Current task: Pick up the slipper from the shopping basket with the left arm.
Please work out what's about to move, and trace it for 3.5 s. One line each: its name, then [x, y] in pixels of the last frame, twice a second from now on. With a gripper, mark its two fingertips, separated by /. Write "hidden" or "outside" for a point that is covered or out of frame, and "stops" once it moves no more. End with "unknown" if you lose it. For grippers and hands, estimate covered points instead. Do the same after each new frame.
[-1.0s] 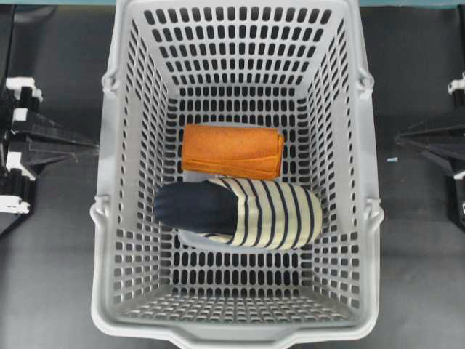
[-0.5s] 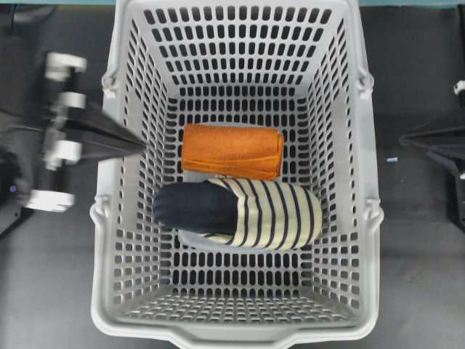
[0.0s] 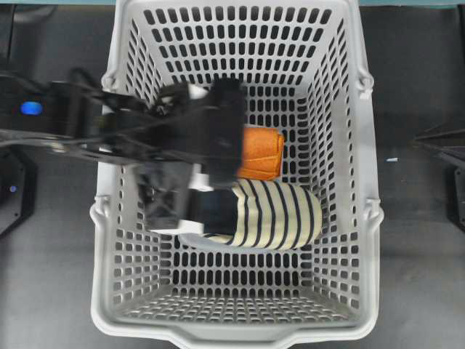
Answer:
striped slipper with navy insole: [238, 213] [238, 213] [238, 213] [239, 211] [245, 201] [244, 195] [241, 195] [239, 196]
left gripper: [198, 135]/[187, 198] [222, 145]/[214, 214] [234, 172]/[229, 237] [235, 177]/[230, 232] [238, 165]/[230, 217] [243, 158]/[233, 211] stops
right gripper: [413, 137]/[413, 142] [416, 142]/[416, 146] [416, 149]/[416, 153] [414, 152]/[414, 156] [415, 151]/[415, 156] [417, 151]/[417, 156] stops

